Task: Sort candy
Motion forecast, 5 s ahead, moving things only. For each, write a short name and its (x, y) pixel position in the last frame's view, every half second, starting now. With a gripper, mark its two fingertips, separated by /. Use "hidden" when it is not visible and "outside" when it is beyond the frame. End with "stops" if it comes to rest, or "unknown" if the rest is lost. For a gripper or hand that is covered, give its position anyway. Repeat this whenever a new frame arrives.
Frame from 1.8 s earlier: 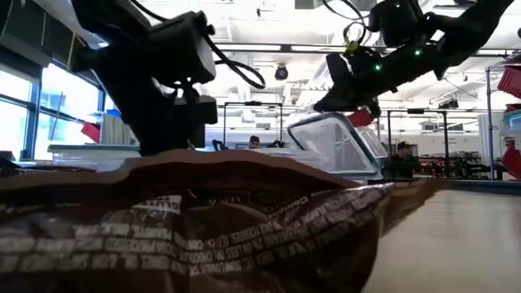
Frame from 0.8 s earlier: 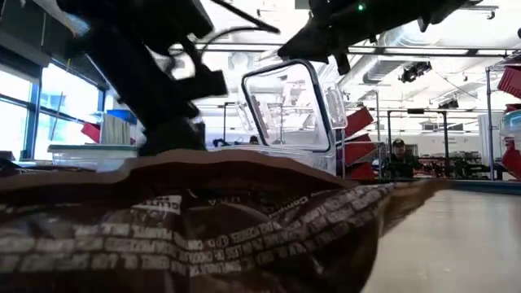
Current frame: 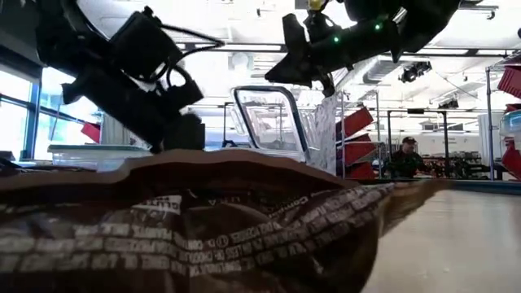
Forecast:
clear lid with blue rim: (270, 125) (275, 118) (281, 111) (290, 108) (282, 109) (266, 121) (262, 133) (269, 139) (269, 140) stops
clear plastic tub: (262, 170) (262, 170) (265, 170) (275, 169) (273, 169) (270, 169) stops
left gripper: (194, 176)/(209, 168) (196, 176)/(210, 169) (210, 173)/(221, 167) (241, 165)/(251, 158) (198, 175)/(214, 168) (210, 172)/(224, 164) (208, 172)/(221, 165) (199, 175)/(212, 168) (183, 178)/(198, 171) (168, 179)/(186, 172) (160, 178)/(183, 170)
right gripper: (265, 77)/(269, 82) (267, 69)/(272, 74) (268, 63)/(273, 68) (266, 63)/(271, 67) (255, 61)/(260, 66) (235, 87)/(240, 93) (235, 111)/(241, 117) (243, 121)/(250, 126) (240, 121)/(247, 126) (235, 122)/(245, 129) (254, 111)/(268, 118)

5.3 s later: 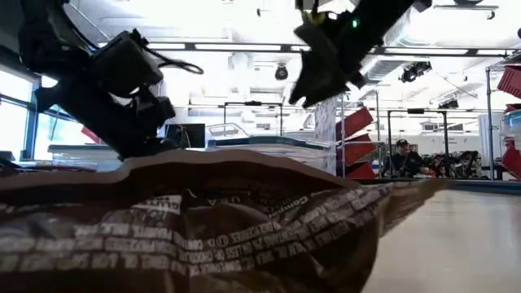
clear lid with blue rim: (267, 143) (266, 143) (264, 141) (264, 141) (276, 139) (286, 138) (289, 137) (285, 140) (283, 142) (285, 142) (291, 142)
clear plastic tub: (267, 168) (266, 168) (266, 167) (265, 167) (274, 166) (282, 166) (285, 166) (283, 167) (283, 167) (285, 167) (290, 167)
left gripper: (166, 177)/(192, 167) (175, 175)/(201, 157) (184, 172)/(206, 154) (177, 174)/(201, 161) (190, 169)/(210, 159) (205, 162)/(217, 155) (216, 160)/(224, 155) (213, 163)/(225, 157) (210, 165)/(223, 158) (216, 163)/(228, 156) (225, 161)/(235, 154)
right gripper: (291, 103)/(304, 107) (289, 130)/(303, 135) (283, 141)/(296, 145) (300, 117)/(310, 124) (324, 120)/(333, 126) (340, 127)/(349, 131) (348, 136)/(358, 139) (338, 141)/(350, 145) (334, 140)/(345, 144) (342, 144)/(351, 148) (349, 150)/(355, 154)

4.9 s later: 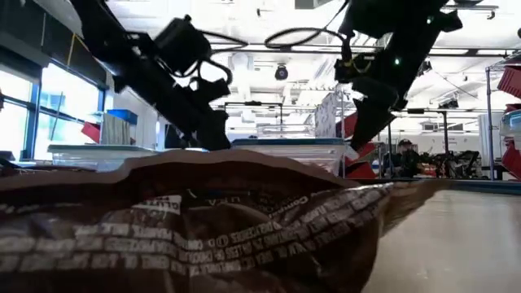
clear lid with blue rim: (287, 142) (291, 142) (288, 135) (298, 135) (308, 135) (314, 135) (310, 133) (304, 131) (299, 131) (296, 131) (302, 129)
clear plastic tub: (287, 167) (291, 166) (290, 162) (299, 163) (307, 164) (312, 165) (309, 165) (304, 164) (299, 163) (296, 162) (301, 161)
left gripper: (221, 161)/(232, 155) (223, 161)/(233, 155) (213, 160)/(224, 154) (214, 150)/(222, 145) (215, 140)/(221, 136) (221, 139)/(227, 134) (227, 151)/(234, 144) (220, 146)/(226, 142) (215, 141)/(222, 136) (213, 154)/(221, 149) (217, 155)/(224, 150)
right gripper: (349, 146)/(356, 151) (348, 154)/(353, 157) (353, 151)/(358, 154) (367, 136)/(373, 139) (381, 121)/(388, 125) (392, 118)/(399, 122) (390, 137)/(397, 140) (381, 150)/(386, 154) (372, 155)/(377, 159) (362, 164)/(369, 168) (366, 159)/(373, 162)

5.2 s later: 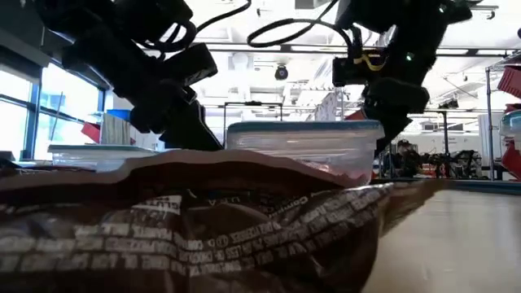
clear lid with blue rim: (304, 129) (313, 131) (313, 131) (332, 135) (314, 135) (302, 133) (302, 133) (302, 134) (300, 138) (300, 146) (300, 151)
clear plastic tub: (304, 160) (310, 163) (311, 163) (330, 165) (312, 165) (300, 164) (300, 164) (300, 165) (298, 166) (299, 168) (300, 170)
clear container with teal lid: (106, 166) (106, 166) (106, 166) (106, 166) (106, 166) (106, 166) (106, 166) (106, 166) (110, 165) (128, 161) (139, 159)
left gripper: (218, 155)/(225, 151) (203, 155)/(209, 152) (177, 136)/(183, 133) (158, 136)/(165, 133) (159, 138)/(166, 135) (154, 144)/(160, 142) (157, 126)/(166, 126) (125, 140)/(136, 144) (125, 151)/(138, 149) (140, 144)/(151, 140) (152, 139)/(163, 134)
right gripper: (369, 155)/(375, 158) (315, 90)/(320, 94) (291, 116)/(303, 120) (305, 131)/(320, 134) (275, 126)/(288, 130) (235, 86)/(247, 98) (197, 49)/(213, 70) (149, 80)/(172, 110) (188, 136)/(199, 146) (241, 151)/(251, 157) (271, 160)/(281, 165)

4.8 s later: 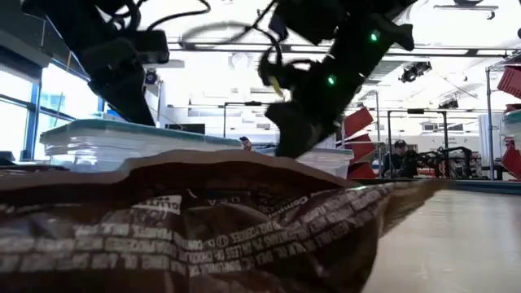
clear container with teal lid: (138, 160) (139, 159) (139, 158) (137, 157) (134, 155) (132, 155) (130, 157) (130, 159) (130, 159) (154, 159) (178, 159)
left gripper: (149, 139)/(160, 134) (157, 139)/(168, 135) (166, 139)/(177, 135) (166, 136)/(177, 132) (161, 132)/(172, 129) (161, 132)/(172, 129) (163, 132)/(173, 129) (171, 126)/(182, 124) (112, 98)/(129, 100) (55, 112)/(69, 111) (20, 134)/(29, 130)
right gripper: (273, 160)/(282, 164) (269, 162)/(279, 166) (265, 164)/(276, 169) (252, 161)/(263, 167) (233, 155)/(243, 162) (217, 149)/(226, 158) (213, 127)/(214, 143) (215, 110)/(213, 130) (172, 91)/(185, 104) (169, 107)/(184, 116) (175, 126)/(189, 133)

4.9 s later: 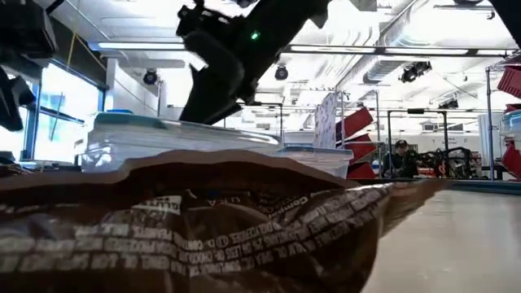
clear container with teal lid: (177, 159) (181, 159) (184, 159) (188, 157) (190, 155) (190, 158) (193, 158) (193, 160) stops
left gripper: (14, 131)/(23, 127) (47, 146)/(55, 141) (80, 160)/(87, 155) (103, 166)/(110, 160) (99, 154)/(115, 140) (66, 122)/(107, 97) (79, 123)/(109, 115) (105, 161)/(111, 154) (138, 138)/(145, 131) (121, 154)/(128, 148) (109, 166)/(115, 160)
right gripper: (177, 126)/(190, 133) (171, 127)/(185, 135) (165, 128)/(180, 136) (161, 126)/(177, 136) (160, 123)/(177, 132) (166, 105)/(181, 115) (187, 95)/(200, 104) (215, 127)/(228, 133) (200, 116)/(213, 123) (173, 126)/(187, 133) (157, 136)/(171, 143)

